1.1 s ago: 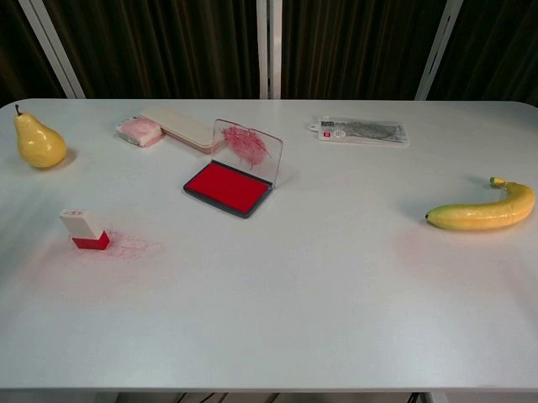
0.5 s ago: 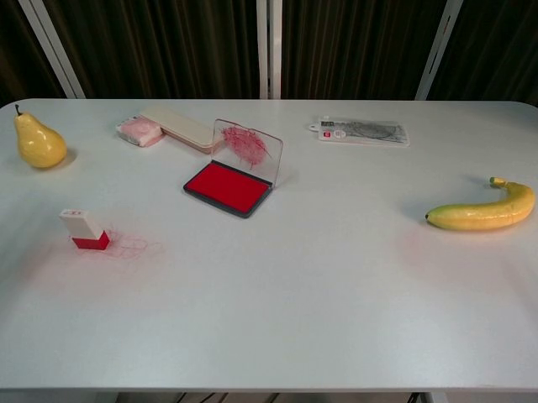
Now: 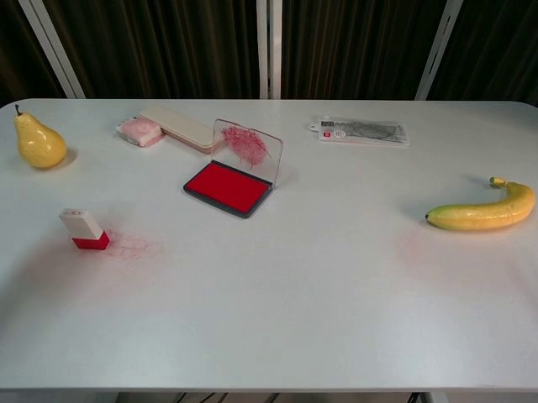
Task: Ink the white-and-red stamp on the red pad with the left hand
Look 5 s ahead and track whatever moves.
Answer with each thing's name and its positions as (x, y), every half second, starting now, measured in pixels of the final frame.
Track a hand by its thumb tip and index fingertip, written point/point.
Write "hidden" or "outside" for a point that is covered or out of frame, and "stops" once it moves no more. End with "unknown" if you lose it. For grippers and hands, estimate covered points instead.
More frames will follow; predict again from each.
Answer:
white-and-red stamp: (86, 230) (86, 230) (86, 230) (86, 230) (86, 230) (91, 222) (132, 188) (205, 165) (230, 169) (223, 174) (169, 165)
left robot hand: outside (61, 235)/(105, 175) (71, 248)/(100, 208) (80, 234)/(94, 217) (83, 234)/(94, 219) (90, 227)/(97, 212) (132, 191)/(138, 176) (206, 166)/(212, 151) (233, 172)/(239, 156) (227, 179)/(233, 163) (171, 168)/(178, 153)

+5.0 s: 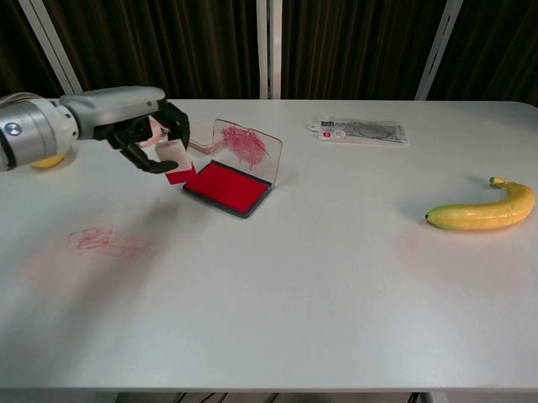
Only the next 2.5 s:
white-and-red stamp: (175, 161) (79, 212) (82, 224) (84, 218) stops
left robot hand: (177, 165)/(184, 149) (80, 216)/(86, 201) (83, 228)/(88, 213) (79, 219)/(108, 201) (77, 219)/(108, 195) outside

